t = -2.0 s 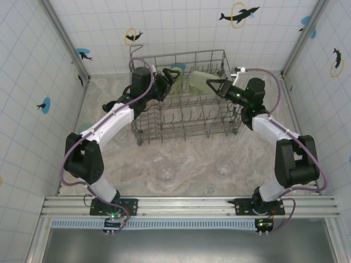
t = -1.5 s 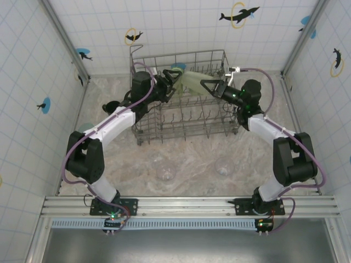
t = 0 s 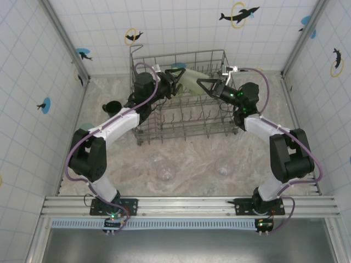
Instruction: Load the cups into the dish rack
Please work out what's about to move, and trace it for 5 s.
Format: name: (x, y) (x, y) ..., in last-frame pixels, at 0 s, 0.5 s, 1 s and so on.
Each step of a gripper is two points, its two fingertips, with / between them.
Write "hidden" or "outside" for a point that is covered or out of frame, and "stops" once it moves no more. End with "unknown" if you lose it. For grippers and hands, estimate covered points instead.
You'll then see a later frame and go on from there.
pale frosted cup: (195, 82) (193, 83) (192, 83) (191, 84) (203, 79) (214, 75) (216, 78) (217, 79) (217, 81) (217, 81) (216, 84)
robot's left gripper: (184, 80)/(185, 71) (184, 81)/(186, 71) (187, 82)/(189, 72) (189, 81)/(191, 71) (194, 58)/(200, 49) (207, 63)/(218, 61) (214, 68)/(226, 70) (212, 64)/(224, 66) (209, 67)/(221, 69) (206, 66)/(220, 68) (203, 68)/(220, 70)
robot's right gripper: (197, 80)/(197, 80) (198, 81)/(198, 81) (194, 84)/(194, 84) (201, 83)/(201, 84) (231, 79)/(236, 82) (247, 94)/(259, 101) (252, 97)/(266, 104) stops

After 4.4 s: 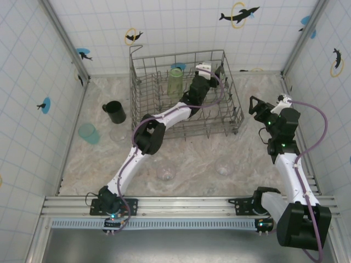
robot's left gripper: (207, 66)/(220, 68) (203, 68)/(219, 70) (208, 65)/(227, 68) (193, 46)/(216, 49) (179, 61)/(201, 63) (156, 77)/(179, 76) (121, 86)/(142, 77) (94, 98)/(112, 85) (79, 115)/(94, 100) (77, 123)/(91, 108) (81, 123)/(94, 110)
robot's right gripper: (252, 97)/(265, 103) (251, 97)/(264, 103) (251, 97)/(264, 104) (249, 98)/(263, 106) (244, 97)/(258, 105) (241, 102)/(257, 110) (239, 104)/(255, 110) (237, 105)/(253, 111) (234, 106)/(250, 112) (227, 104)/(243, 108) (221, 105)/(238, 108)

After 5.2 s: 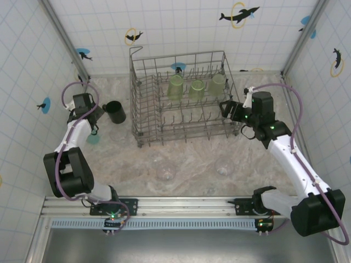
teal plastic cup: (89, 134) (89, 134) (89, 134) hidden hidden hidden (90, 110) (97, 103) (106, 94) (114, 85) (128, 78)
robot's left gripper: (83, 124)/(95, 110) (88, 128)/(99, 117) (91, 128)/(95, 123) (92, 126)/(92, 126) (90, 122)/(91, 121) (89, 110)/(89, 110) (91, 103)/(91, 103) (97, 98)/(97, 97) (100, 86)/(100, 86) (110, 81)/(110, 81) (122, 76)/(122, 76)
robot's right gripper: (220, 104)/(238, 108) (220, 105)/(237, 108) (220, 104)/(238, 108) (222, 104)/(240, 107) (221, 104)/(240, 107) (220, 104)/(238, 107) (217, 106)/(234, 109) (212, 109)/(229, 112) (211, 110)/(227, 112) (206, 109)/(222, 112) (205, 106)/(220, 110)

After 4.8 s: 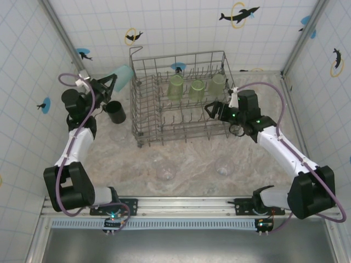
teal plastic cup: (120, 78) (140, 78) (165, 82) (177, 82) (184, 85) (187, 86) (189, 88) (190, 89) (185, 93) (179, 96) (174, 97)
robot's left gripper: (115, 76)/(115, 76) (136, 75)/(136, 75) (160, 78)/(160, 78) (172, 79)/(172, 79) (180, 82)/(180, 82) (184, 84)/(184, 84) (184, 86)/(184, 80) (162, 75)/(168, 67) (115, 78)/(128, 68) (108, 95)/(125, 87) (106, 102)/(124, 95)
robot's right gripper: (206, 107)/(221, 111) (200, 102)/(214, 106) (197, 89)/(208, 95) (195, 83)/(203, 92) (191, 78)/(196, 88) (187, 77)/(190, 84) (187, 77)/(190, 84) (190, 76)/(194, 83) (185, 86)/(193, 92) (173, 88)/(184, 91) (168, 94)/(180, 96)

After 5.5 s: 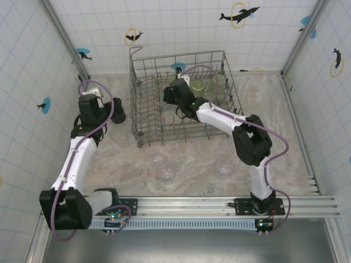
teal plastic cup: (169, 98) (167, 100) (166, 101) (166, 105) (167, 108) stops
robot's left gripper: (102, 107)/(119, 100) (101, 108)/(118, 100) (100, 108)/(117, 101) (99, 109)/(116, 101) (99, 110)/(115, 101) (97, 112)/(112, 102) (94, 117)/(110, 106) (93, 121)/(108, 109) (97, 120)/(110, 107) (100, 116)/(109, 105) (105, 114)/(108, 110)
robot's right gripper: (165, 90)/(178, 92) (163, 93)/(175, 94) (160, 96)/(173, 96) (160, 100)/(174, 99) (159, 101)/(174, 99) (153, 98)/(171, 96) (157, 95)/(178, 91) (182, 103)/(201, 100) (200, 107)/(218, 106) (207, 106)/(225, 106) (208, 106)/(226, 106)

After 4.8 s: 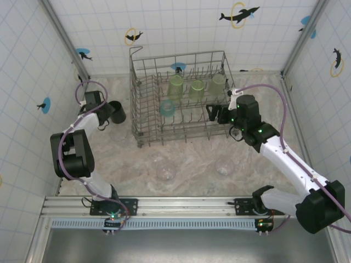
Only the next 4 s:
black mug: (115, 112) (113, 110) (110, 110) (107, 102) (109, 98) (109, 90) (109, 83) (119, 74) (142, 70)
robot's left gripper: (103, 116)/(110, 108) (106, 111)/(106, 111) (104, 116)/(105, 116) (102, 109)/(102, 109) (105, 107)/(105, 107) (106, 102)/(106, 102) (106, 92)/(106, 92) (114, 84)/(114, 84) (135, 78)/(135, 78)
robot's right gripper: (207, 106)/(226, 106) (210, 106)/(229, 107) (210, 106)/(229, 106) (210, 107)/(228, 108) (209, 107)/(227, 108) (207, 108)/(226, 109) (204, 110)/(222, 111) (202, 112)/(219, 113) (201, 112)/(219, 113)

